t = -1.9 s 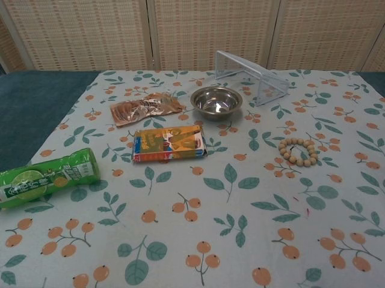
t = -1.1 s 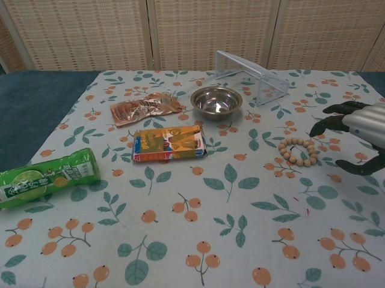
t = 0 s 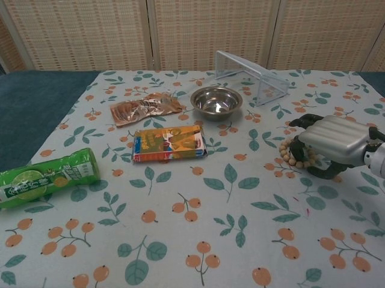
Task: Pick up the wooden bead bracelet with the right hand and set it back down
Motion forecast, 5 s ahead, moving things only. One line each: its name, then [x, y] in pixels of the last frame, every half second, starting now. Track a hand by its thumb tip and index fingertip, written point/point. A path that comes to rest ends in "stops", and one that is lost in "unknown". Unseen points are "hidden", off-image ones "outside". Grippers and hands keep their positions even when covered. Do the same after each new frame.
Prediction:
wooden bead bracelet: [298, 153] [297, 154] [300, 162] [277, 141] [274, 105] [277, 110] [274, 115] [275, 118] [290, 118] [294, 119] [294, 123]
five-fingered robot hand: [308, 169]/[301, 160] [306, 169]/[300, 160] [298, 171]/[293, 163] [277, 130]/[275, 123] [279, 90]/[273, 92] [288, 91]/[276, 97] [295, 103]/[267, 95] [301, 85]/[267, 98] [310, 86]/[291, 106] [319, 84]/[298, 103] [321, 84]/[295, 106]

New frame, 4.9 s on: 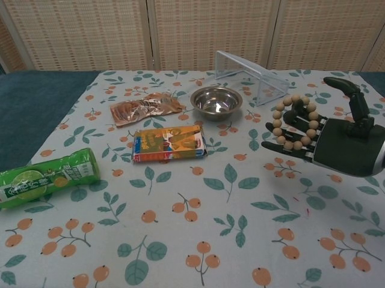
wooden bead bracelet: [295, 122] [286, 129] [278, 136] [273, 139] [272, 142] [271, 145] [273, 142] [281, 125] [298, 127] [314, 161] [320, 168]
five-fingered robot hand: [324, 80]/[298, 104] [308, 99]/[286, 112] [293, 116]/[275, 119] [290, 123]/[271, 122] [290, 117]/[263, 127] [290, 124]/[265, 130] [293, 131]/[269, 127] [294, 117]/[280, 119] [310, 119]/[296, 129] [335, 137]/[315, 137] [359, 120]/[333, 109]

